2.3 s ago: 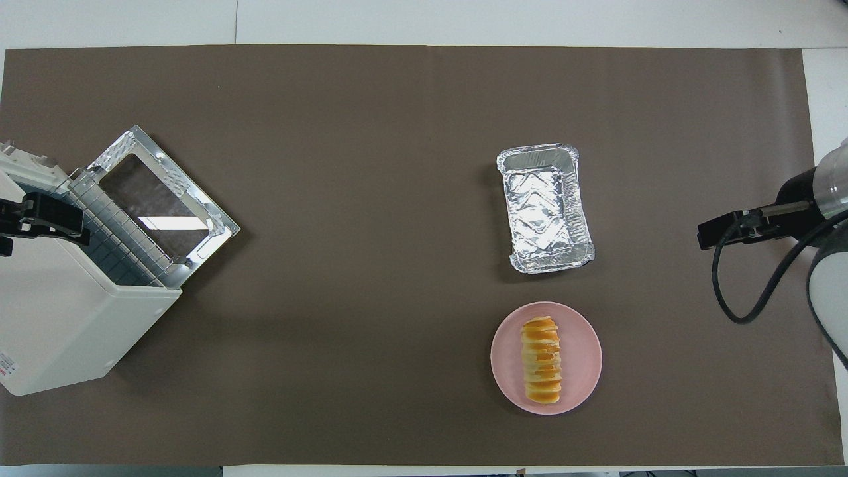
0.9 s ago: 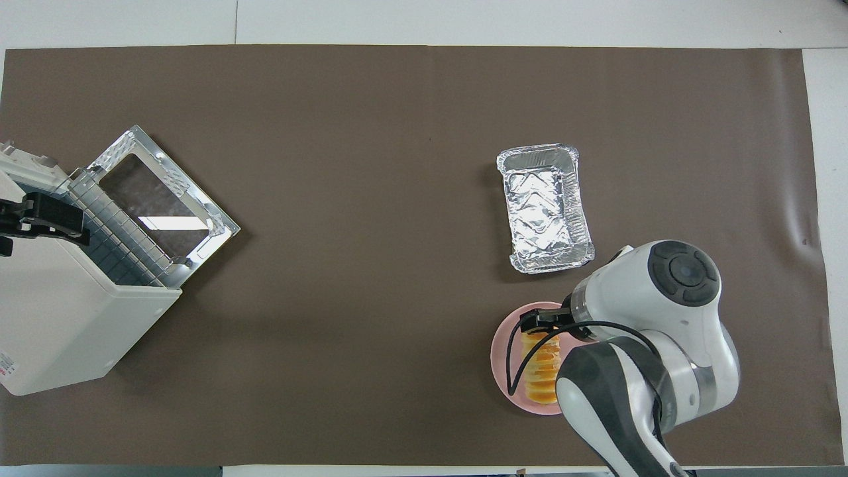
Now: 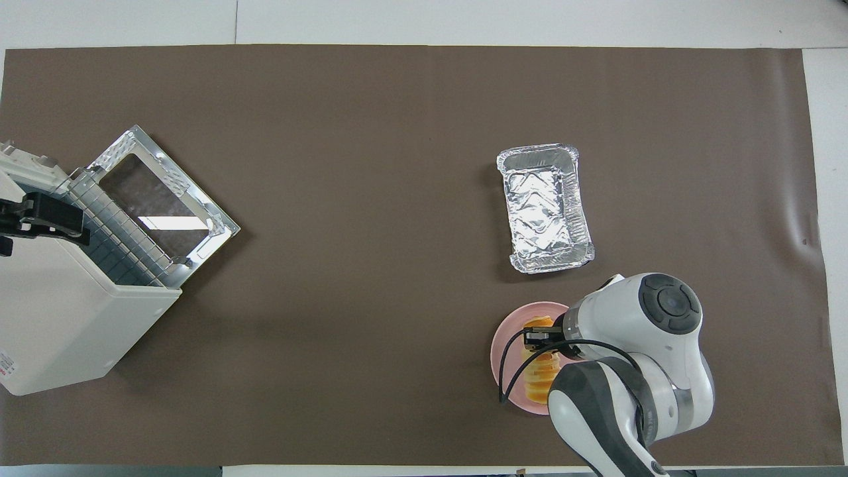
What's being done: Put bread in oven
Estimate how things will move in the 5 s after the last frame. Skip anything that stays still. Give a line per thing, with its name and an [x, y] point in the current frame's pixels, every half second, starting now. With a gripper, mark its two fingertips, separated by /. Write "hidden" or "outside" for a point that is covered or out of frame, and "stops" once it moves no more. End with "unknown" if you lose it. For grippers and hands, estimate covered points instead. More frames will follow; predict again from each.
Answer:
golden ridged bread roll: [541, 360] [552, 326] [556, 238] [540, 207] [532, 205] [531, 205] [532, 206] [498, 191] [440, 166] [354, 185] [341, 202]
aluminium foil tray: [545, 208] [545, 208] [545, 208] [545, 208] [544, 211] [543, 212] [544, 212] [508, 196] [446, 171] [357, 191] [341, 208]
robot's right gripper: [550, 348]/[530, 346] [546, 333]/[541, 333] [565, 216]/[561, 216] [535, 189]/[531, 189] [542, 190]/[528, 192] [614, 172]/[568, 184] [597, 216]/[565, 222] [575, 214]/[574, 215] [485, 193]/[485, 193] [384, 214]/[383, 214] [389, 228]/[368, 228]

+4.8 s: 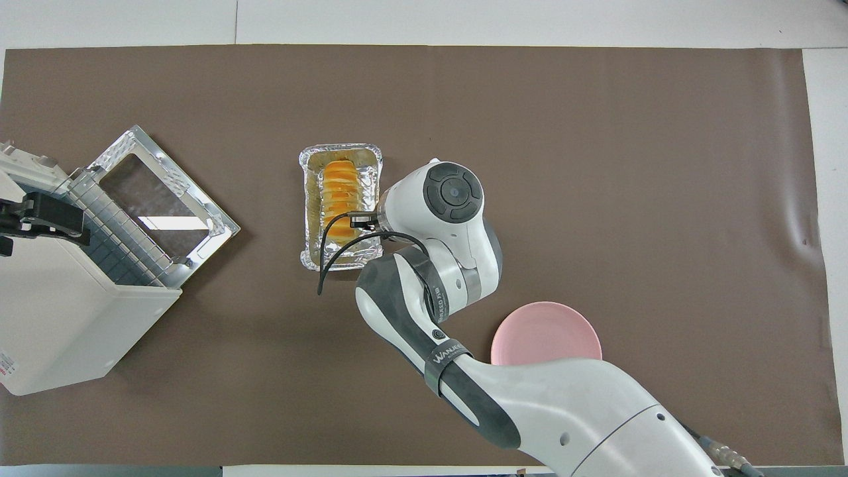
golden ridged bread roll: [341, 201] [341, 203] [341, 203] [341, 203] [341, 203] [341, 203] [331, 200] [233, 166] [142, 180] [106, 205] [87, 224]
aluminium foil tray: [341, 207] [342, 209] [342, 209] [342, 209] [342, 209] [342, 209] [332, 208] [231, 175] [138, 187] [103, 208] [87, 223]
robot's left gripper: [79, 236]/[6, 247] [87, 231]/[13, 242] [225, 172]/[159, 183] [355, 152]/[301, 161] [402, 199]/[355, 205] [401, 206]/[366, 213] [372, 194]/[371, 194] [268, 140]/[267, 141] [166, 150]/[165, 150] [130, 177]/[129, 177] [116, 195]/[115, 196]
robot's right gripper: [376, 228]/[372, 228] [447, 204]/[401, 206] [642, 203]/[581, 215] [719, 218]/[653, 230] [755, 206]/[688, 214] stops

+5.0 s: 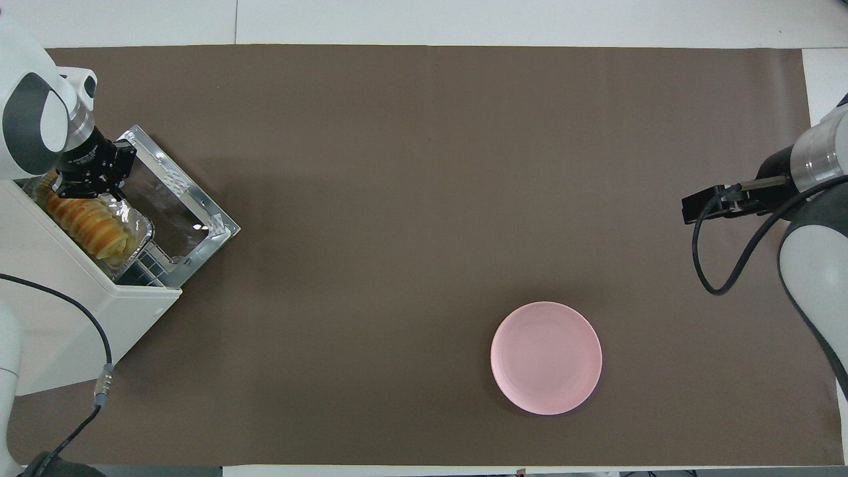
robot's left gripper: [116, 195]/[116, 195] [105, 205]/[104, 206] [113, 208]/[98, 215] [132, 185]/[78, 210] [123, 167]/[62, 188] [89, 175]/[17, 194] [79, 177]/[5, 195] [81, 185]/[9, 206] [78, 205]/[6, 221] [85, 219]/[15, 233] [90, 236]/[19, 249]

